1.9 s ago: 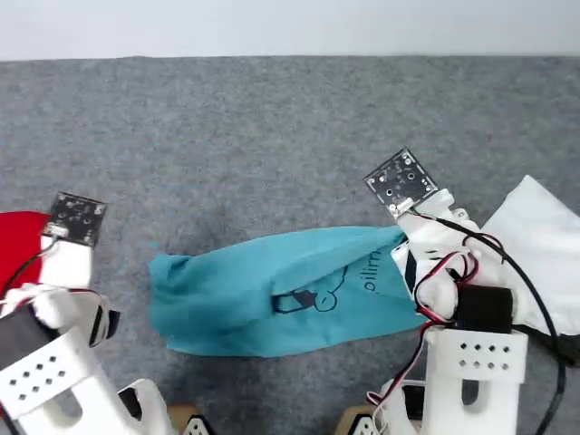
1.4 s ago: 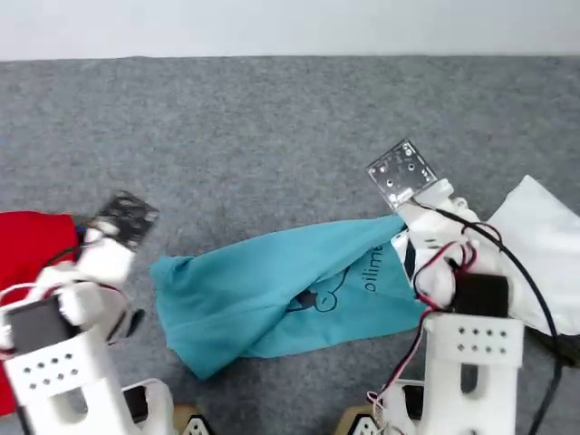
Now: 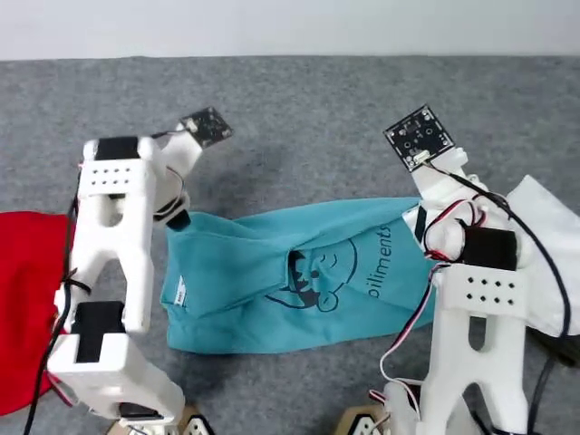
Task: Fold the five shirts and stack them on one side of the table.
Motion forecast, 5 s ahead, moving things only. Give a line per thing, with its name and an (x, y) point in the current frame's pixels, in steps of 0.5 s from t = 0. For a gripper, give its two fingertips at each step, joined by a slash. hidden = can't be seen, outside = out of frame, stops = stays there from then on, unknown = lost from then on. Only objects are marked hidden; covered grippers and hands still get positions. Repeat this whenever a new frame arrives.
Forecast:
teal printed T-shirt: (298, 276) (298, 276) (298, 276) (298, 276) (298, 275) (298, 274) (299, 273) (295, 267) (241, 265) (215, 277) (228, 285)
left gripper: (183, 228)/(167, 217) (194, 272)/(174, 239) (206, 307)/(185, 267) (208, 308)/(192, 278) (208, 299)/(196, 282) (207, 294)/(198, 283) (206, 279)/(198, 271) (178, 221)/(169, 215) (114, 171)/(104, 167) (109, 195)/(98, 192) (131, 228)/(121, 224)
right gripper: (420, 211)/(429, 205) (420, 211)/(429, 205) (420, 211)/(430, 205) (420, 211)/(430, 205) (420, 211)/(430, 205) (421, 211)/(430, 205) (422, 208)/(432, 202) (429, 203)/(452, 190) (447, 199)/(478, 174) (384, 241)/(415, 214) (284, 279)/(309, 249)

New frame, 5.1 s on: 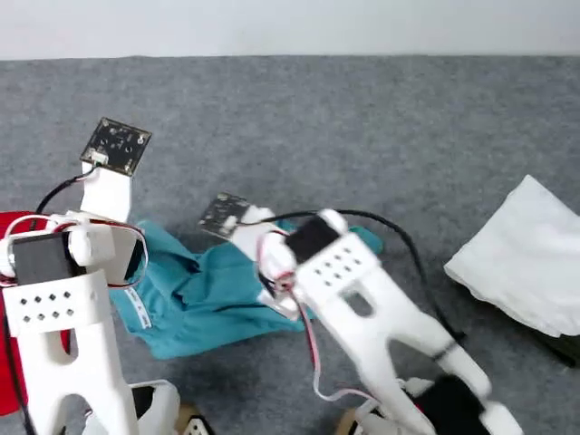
left gripper: (134, 233)/(125, 229) (111, 238)/(102, 236) (111, 238)/(102, 235) (111, 238)/(102, 235) (116, 237)/(107, 234) (121, 236)/(111, 233) stops
right gripper: (265, 285)/(288, 254) (231, 283)/(253, 253) (227, 295)/(247, 267) (225, 289)/(245, 262) (226, 292)/(246, 266) (225, 291)/(245, 265) (226, 286)/(248, 264) (234, 287)/(256, 272) (235, 274)/(258, 260) (237, 261)/(260, 248) (240, 258)/(263, 248)

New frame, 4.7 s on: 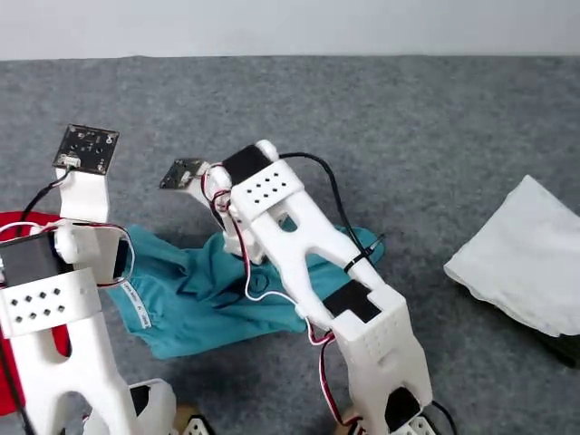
teal printed T-shirt: (232, 285) (232, 285) (232, 285) (232, 285) (232, 285) (232, 285) (231, 280) (228, 258) (249, 219) (265, 200) (266, 204)
left gripper: (121, 236)/(111, 232) (121, 236)/(111, 232) (121, 236)/(111, 232) (121, 236)/(111, 232) (121, 236)/(112, 232) (123, 237)/(114, 233) (118, 229)/(108, 225) (89, 188)/(78, 185) (56, 134)/(43, 122) (11, 125)/(1, 101) (1, 136)/(0, 113)
right gripper: (237, 256)/(261, 243) (242, 260)/(264, 252) (246, 265)/(268, 260) (248, 267)/(269, 265) (249, 270)/(267, 268) (256, 282)/(265, 276) (272, 249)/(280, 243) (302, 166)/(310, 160) (414, 128)/(426, 116) (524, 125)/(540, 113) (553, 130)/(571, 121)

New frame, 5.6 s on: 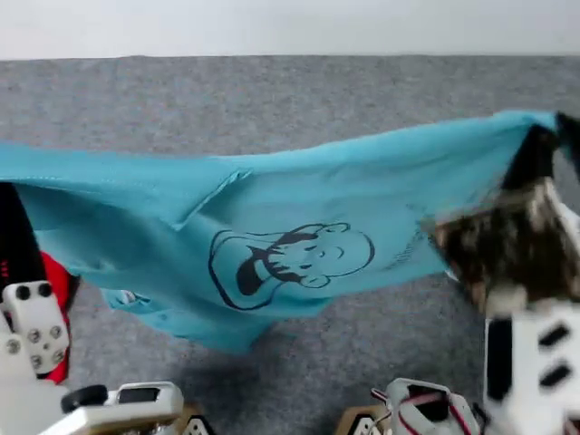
teal printed T-shirt: (261, 222) (263, 284) (250, 265) (255, 249) (261, 201) (263, 209) (260, 231) (259, 247) (263, 250) stops
left gripper: (3, 177)/(0, 160) (0, 245)/(0, 227) (63, 163)/(60, 148) (120, 123)/(115, 110) (144, 61)/(138, 49) (162, 94)/(155, 85) (173, 170)/(165, 161) (179, 245)/(170, 236) (177, 308)/(168, 299) (167, 293)/(153, 280) (157, 264)/(138, 252)
right gripper: (538, 126)/(557, 113) (528, 197)/(546, 187) (440, 177)/(451, 169) (388, 145)/(396, 137) (378, 88)/(387, 81) (382, 107)/(392, 100) (385, 168)/(394, 161) (389, 220)/(398, 214) (398, 237)/(407, 231) (396, 235)/(414, 223) (383, 218)/(410, 203)

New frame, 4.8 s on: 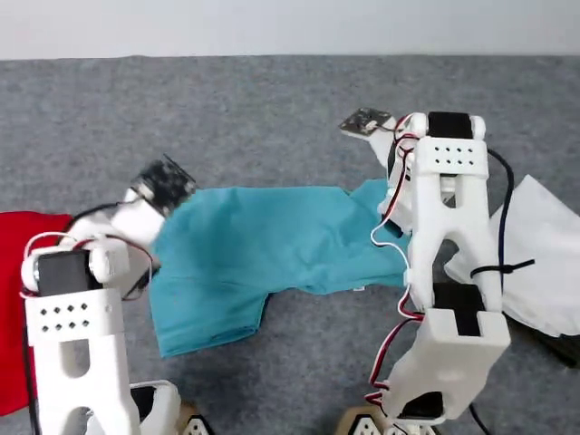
left gripper: (156, 269)/(139, 256) (159, 256)/(136, 247) (184, 226)/(158, 219) (183, 215)/(165, 210) (172, 203)/(152, 198) outside outside outside outside outside outside
right gripper: (394, 233)/(420, 216) (367, 195)/(395, 184) (372, 196)/(398, 188) (386, 196)/(398, 192) (381, 190)/(393, 186) (330, 223)/(344, 212) (279, 255)/(295, 238) (238, 304)/(251, 281) (198, 354)/(208, 324) (198, 345)/(203, 334) (201, 339)/(206, 330)

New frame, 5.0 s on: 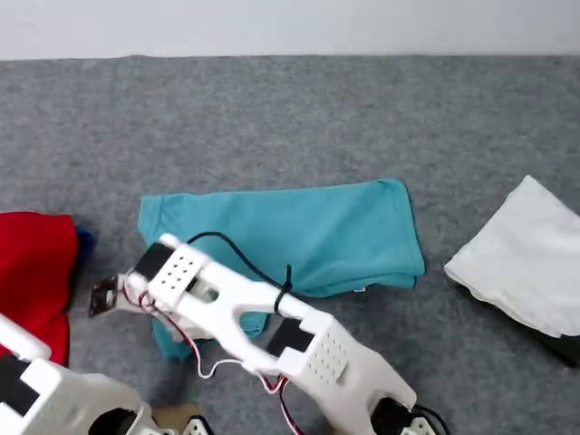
teal printed T-shirt: (269, 254) (282, 238) (282, 237) (282, 237) (284, 235) (285, 233) (286, 232) (287, 230) (285, 234) stops
right gripper: (201, 339)/(206, 330) (205, 273)/(209, 264) (199, 258)/(204, 250) (186, 280)/(190, 271) (210, 232)/(216, 224) (237, 222)/(253, 204) (223, 228)/(235, 215) (241, 214)/(249, 205) (210, 249)/(217, 239) (194, 273)/(202, 261) (227, 256)/(241, 238)

